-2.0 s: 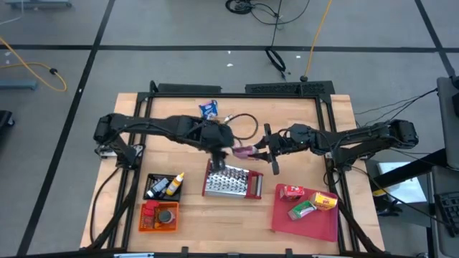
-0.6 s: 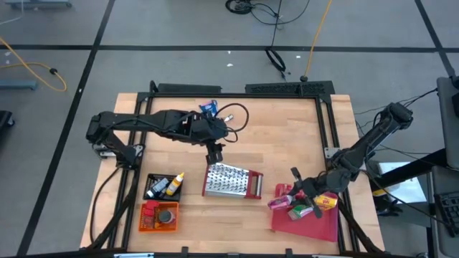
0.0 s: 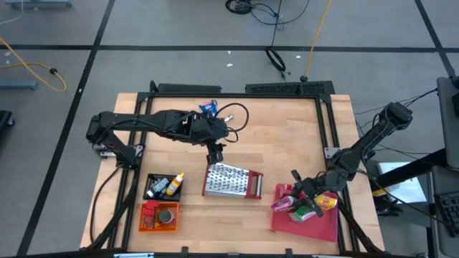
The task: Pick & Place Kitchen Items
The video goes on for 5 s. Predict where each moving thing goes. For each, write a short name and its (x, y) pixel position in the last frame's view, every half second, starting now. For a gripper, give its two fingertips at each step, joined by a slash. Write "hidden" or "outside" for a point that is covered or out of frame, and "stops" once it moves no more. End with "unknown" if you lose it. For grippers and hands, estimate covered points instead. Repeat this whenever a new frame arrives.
blue gum pack: (209, 110) (209, 110) (209, 110) (209, 110) (209, 110) hidden (209, 110) (209, 111) (209, 111) (210, 112) (217, 120)
robot's left gripper: (223, 133)/(226, 144) (223, 133)/(226, 144) (223, 133)/(226, 144) (223, 133)/(226, 144) (224, 133)/(227, 144) (213, 107)/(218, 116) (207, 101)/(213, 109) (203, 101)/(208, 108) (201, 99)/(208, 109) (203, 103)/(210, 112) (208, 110)/(209, 112)
robot's right gripper: (287, 206)/(285, 202) (289, 209)/(284, 199) (290, 209)/(284, 199) (288, 206)/(283, 196) (287, 204)/(281, 193) (282, 178)/(279, 168) (280, 177)/(277, 167) stops

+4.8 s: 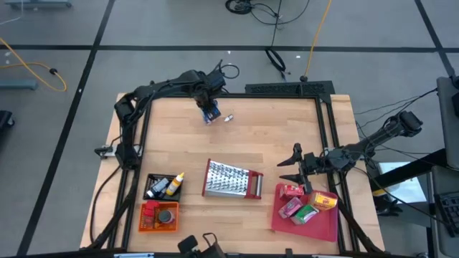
blue gum pack: (211, 113) (227, 130) (240, 146) (245, 154) (249, 161) (255, 165) (261, 170) (283, 191) (308, 216) (314, 221) (314, 221)
robot's left gripper: (205, 107)/(208, 112) (213, 117)/(214, 118) (237, 143)/(238, 145) (242, 153)/(242, 155) (243, 155)/(243, 158) (237, 147)/(237, 150) (227, 133)/(227, 143) stops
robot's right gripper: (279, 176)/(277, 166) (275, 167)/(274, 157) (266, 156)/(265, 147) (253, 155)/(253, 145) (246, 155)/(246, 151) (247, 152)/(247, 152) (258, 163)/(258, 163) (287, 199)/(287, 199) (311, 217)/(311, 217) (326, 228)/(326, 228) (319, 221)/(319, 221)

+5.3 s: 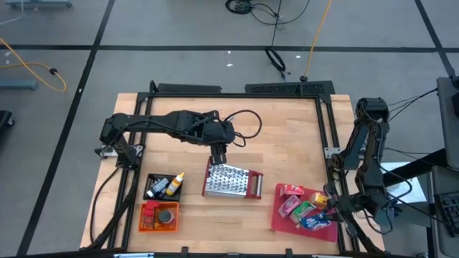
robot's left gripper: (225, 133)/(227, 144) (225, 133)/(227, 144) (224, 122)/(228, 132) (226, 113)/(231, 120) (227, 110)/(233, 116) (226, 112)/(231, 118) (225, 115)/(229, 120) (224, 119)/(225, 119) (228, 119)/(228, 120) (226, 117)/(231, 122) (225, 120)/(233, 122)
robot's right gripper: (317, 220)/(316, 218) (318, 224)/(312, 214) (319, 203)/(315, 193) (307, 182)/(306, 172) stops

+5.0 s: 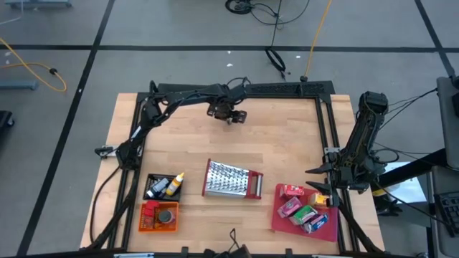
small silver piping tip: (229, 121) (229, 121) (229, 121) hidden hidden hidden hidden (232, 113) hidden hidden hidden
robot's left gripper: (225, 120)/(233, 122) (224, 118)/(232, 121) (224, 117)/(231, 122) (226, 120)/(233, 126) (227, 119)/(231, 122) (228, 121)/(233, 123) (229, 117)/(235, 120) (235, 110)/(236, 117) (226, 112)/(226, 119) (229, 113)/(228, 119) (229, 115)/(229, 119)

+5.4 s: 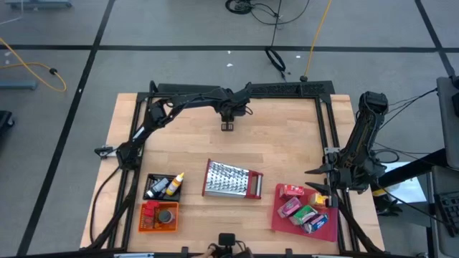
robot's left gripper: (228, 114)/(228, 117) (222, 122)/(222, 124) (205, 149)/(206, 151) (177, 168)/(178, 170) (163, 185)/(164, 187) (160, 189)/(161, 191) (159, 185)/(165, 192) (177, 158)/(183, 166) (174, 135)/(180, 144) (181, 141)/(183, 151) (181, 131)/(183, 140)
robot's right gripper: (306, 183)/(305, 173) (306, 183)/(305, 174) (306, 183)/(305, 174) (305, 183)/(305, 174) (305, 183)/(305, 174) (305, 183)/(305, 174) (305, 183)/(305, 174) (305, 172)/(306, 163) (308, 155)/(309, 147) (310, 145)/(311, 138) (296, 152)/(297, 149)

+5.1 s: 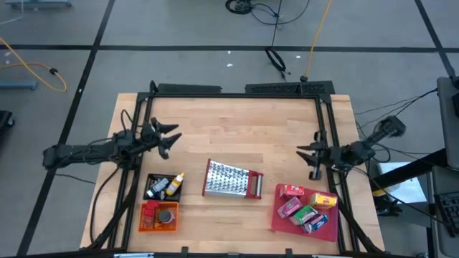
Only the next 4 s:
robot's right gripper: (293, 155)/(294, 151) (283, 152)/(283, 150) stops

